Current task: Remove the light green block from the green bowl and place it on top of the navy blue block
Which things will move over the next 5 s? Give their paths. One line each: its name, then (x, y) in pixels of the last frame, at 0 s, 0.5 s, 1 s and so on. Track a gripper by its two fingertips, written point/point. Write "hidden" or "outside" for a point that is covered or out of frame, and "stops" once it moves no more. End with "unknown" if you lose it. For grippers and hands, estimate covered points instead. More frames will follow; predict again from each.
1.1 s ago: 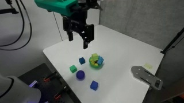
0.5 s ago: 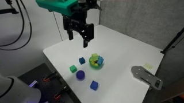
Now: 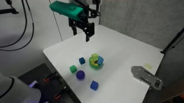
light green block: (95, 57) (95, 57) (95, 57) (95, 57) (95, 57) (95, 57) (95, 57) (93, 54) (90, 50) (85, 53) (83, 55)
gripper: (87, 42)/(76, 36) (90, 42)/(81, 36) (94, 45)/(87, 41) (97, 48)/(91, 45) (98, 52)/(93, 49) (98, 57)/(93, 54) (95, 58)/(92, 55) (95, 56)/(92, 54) (91, 51)/(88, 49) (85, 54)/(82, 53) (84, 56)/(80, 54)

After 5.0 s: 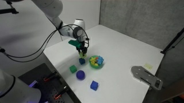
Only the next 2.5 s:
gripper: (84, 56)/(80, 54) (83, 57)/(80, 55) (83, 59)/(80, 57) (83, 59)/(78, 56) (84, 54)/(78, 51) (82, 55)/(76, 51)

